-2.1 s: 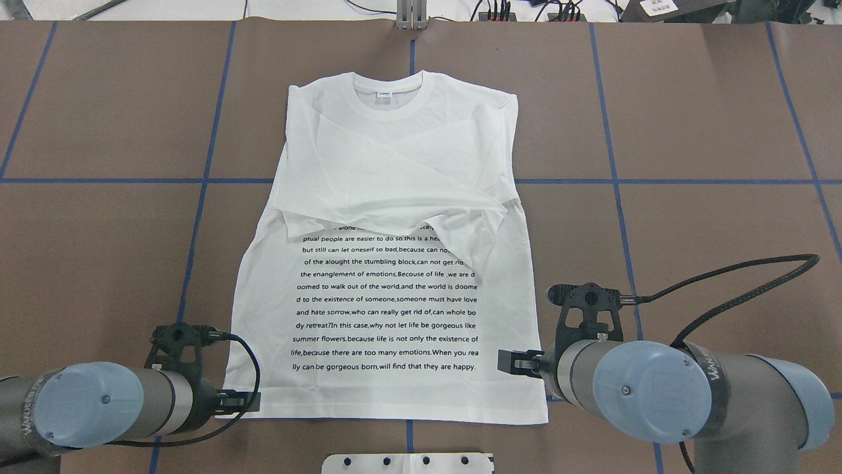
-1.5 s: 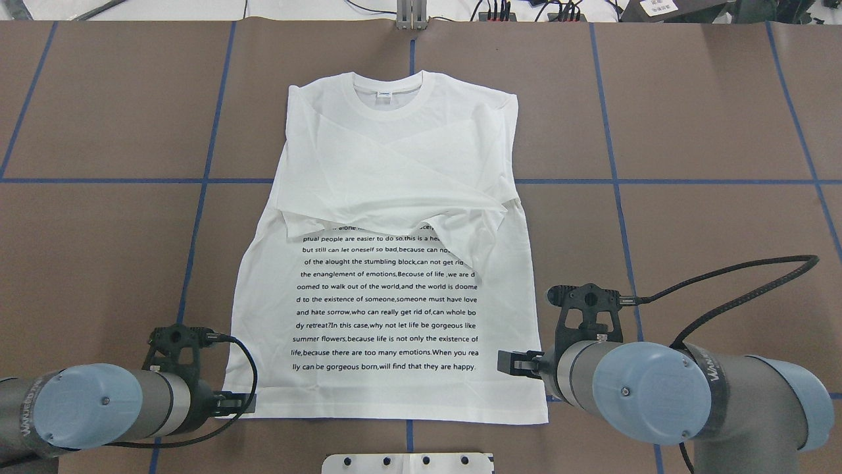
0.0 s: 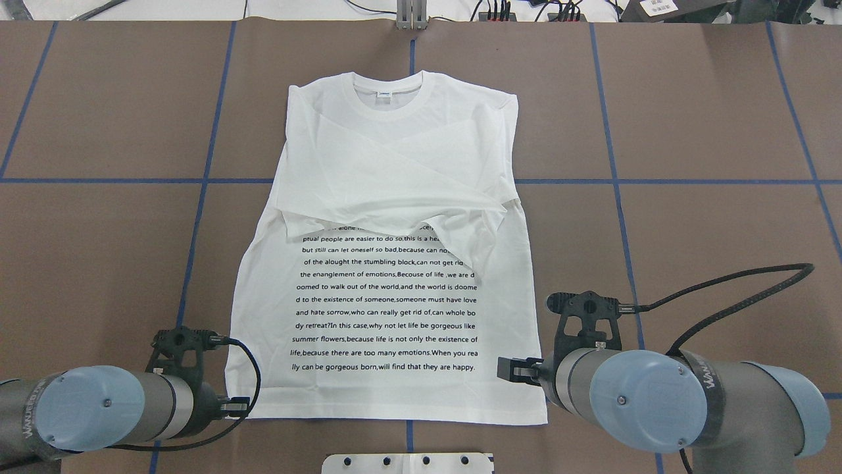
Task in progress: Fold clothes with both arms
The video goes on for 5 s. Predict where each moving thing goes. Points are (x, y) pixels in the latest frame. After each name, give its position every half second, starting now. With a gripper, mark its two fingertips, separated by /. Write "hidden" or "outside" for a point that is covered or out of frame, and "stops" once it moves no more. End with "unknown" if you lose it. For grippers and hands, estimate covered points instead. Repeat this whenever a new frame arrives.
white printed T-shirt: (393, 259) (393, 261) (393, 261) (393, 261) (393, 261) (393, 261) (393, 261) (393, 263) (393, 287) (393, 287) (394, 265)
robot's left gripper: (235, 406)/(237, 406) (240, 414)/(242, 414) (242, 414)/(244, 414) (243, 414)/(244, 414) (242, 414)/(244, 414) (243, 414)/(245, 414) (243, 414)/(245, 414) (244, 415)/(246, 415) (235, 440)/(237, 440) (226, 417)/(229, 417) (240, 324)/(242, 324)
robot's right gripper: (511, 370)/(568, 376) (509, 385)/(563, 392) (515, 399)/(560, 404) (519, 406)/(561, 411) (521, 410)/(560, 414) (522, 413)/(558, 417) (531, 414)/(543, 415) (532, 410)/(534, 411) (565, 400)/(567, 401) (583, 397)/(586, 398) (570, 307)/(574, 307)

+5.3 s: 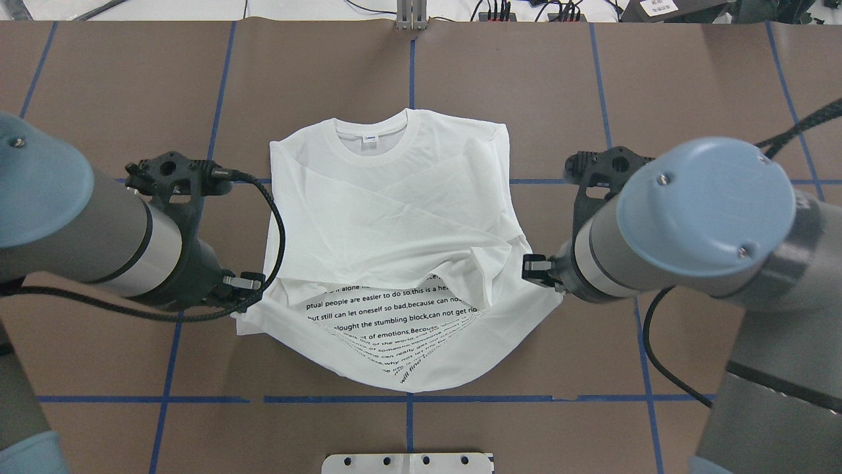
white printed T-shirt: (395, 250) (390, 214) (387, 209) (387, 206) stops
robot's left gripper: (246, 256)/(249, 256) (245, 178)/(248, 178) (256, 146)/(258, 146) (264, 128)/(266, 128) (256, 128)/(257, 128) (239, 131)/(262, 134) (209, 152)/(254, 165) (197, 226)/(245, 234) (227, 264)/(270, 263) (243, 274)/(281, 270) (255, 282)/(282, 278)
robot's right gripper: (541, 242)/(543, 243) (526, 167)/(529, 168) (505, 136)/(508, 136) (514, 120)/(516, 121) (520, 125)/(522, 125) (512, 128)/(531, 130) (506, 128)/(555, 131) (505, 130)/(556, 133) stops

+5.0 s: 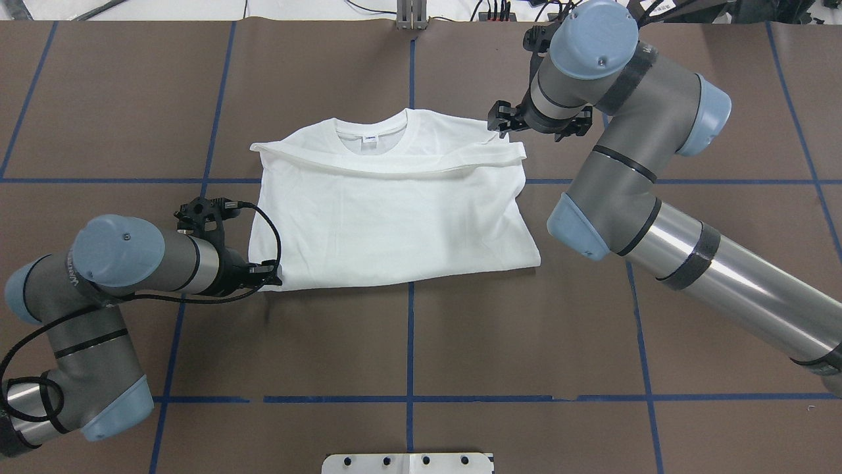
white printed T-shirt: (391, 203) (364, 200) (338, 197) (316, 189) (301, 176) (289, 166) stops
robot's left gripper: (257, 282)/(281, 279) (264, 277)/(266, 277) (207, 226)/(208, 227) (162, 134)/(164, 135) (184, 75)/(187, 75) (166, 67)/(198, 76) (144, 71)/(190, 83) stops
robot's right gripper: (502, 134)/(552, 137) (501, 136)/(551, 139) (485, 146)/(536, 149) (478, 151)/(529, 154) (469, 154)/(520, 159) (430, 170)/(480, 180) (396, 197)/(440, 218) (378, 202)/(415, 223) (377, 207)/(412, 229) (382, 216)/(415, 235) (381, 220)/(410, 237)

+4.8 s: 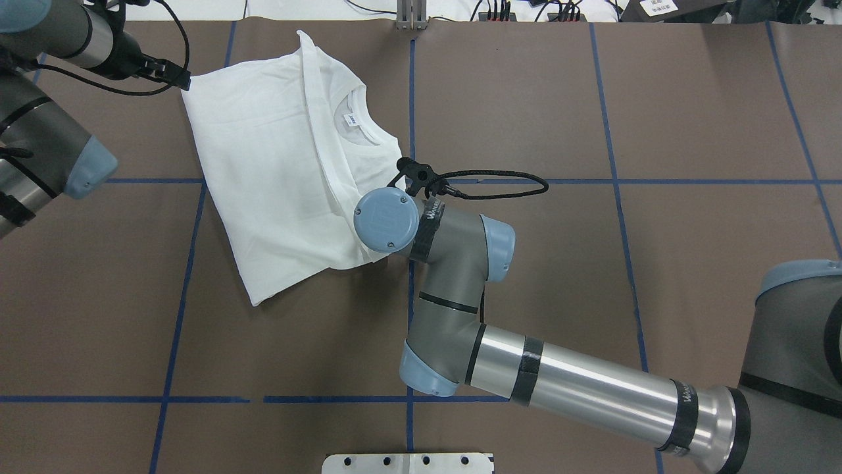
white printed T-shirt: (289, 166) (291, 166) (299, 171) (339, 202) (367, 225) (373, 235) (379, 244) stops
robot's left gripper: (141, 73)/(187, 85) (140, 75)/(186, 87) (140, 78)/(186, 90) (142, 79)/(188, 91) (146, 79)/(191, 91) (153, 85)/(197, 96) (149, 95)/(193, 106) (148, 108)/(192, 117) stops
robot's right gripper: (383, 219)/(415, 238) (389, 224)/(399, 230) (405, 225)/(408, 227) (464, 267)/(468, 269) (464, 313)/(468, 314) (464, 323)/(472, 327) (453, 271)/(502, 283) (411, 202)/(459, 212) (389, 179)/(435, 185) (403, 172)/(447, 172) (405, 157)/(448, 157)

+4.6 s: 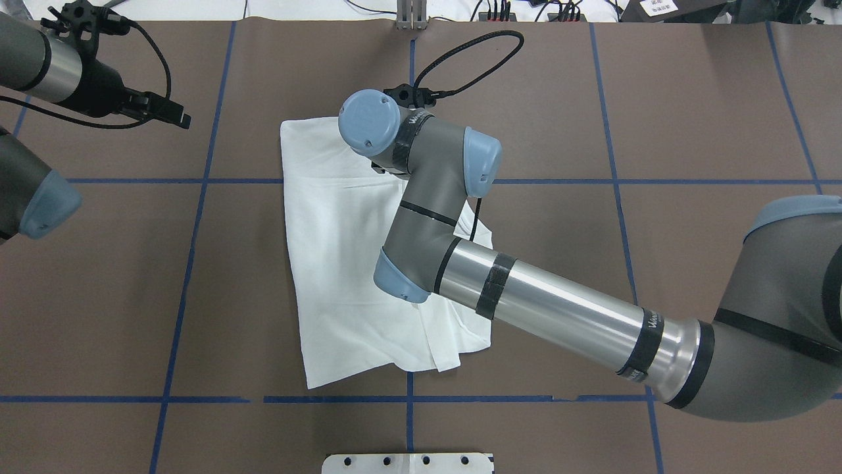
robot's right gripper: (403, 167)/(448, 168) (403, 154)/(447, 155) (404, 149)/(447, 151) (412, 151)/(454, 152) (449, 146)/(492, 136) (485, 153)/(528, 139) (440, 156)/(486, 153) (402, 201)/(447, 201) (406, 222)/(450, 219) (447, 231)/(489, 222) (522, 244)/(566, 224)

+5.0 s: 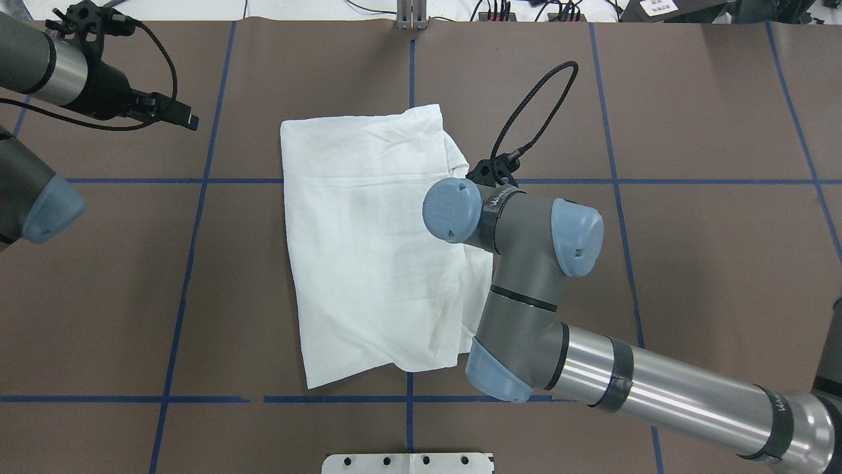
robot's left gripper: (153, 117)/(196, 125) (160, 122)/(204, 128) (176, 144)/(219, 147) (179, 149)/(222, 152) (181, 152)/(225, 156) (186, 157)/(230, 161) (230, 206)/(274, 207) (270, 303)/(316, 297) (288, 355)/(331, 342) (303, 370)/(333, 361) (305, 376)/(334, 368)
robot's right gripper: (523, 243)/(567, 223) (505, 239)/(557, 225) (459, 268)/(510, 262) (433, 297)/(483, 293) (469, 314)/(518, 307) (503, 321)/(554, 309) (483, 309)/(536, 300) (496, 307)/(546, 308) (505, 308)/(553, 312) stops

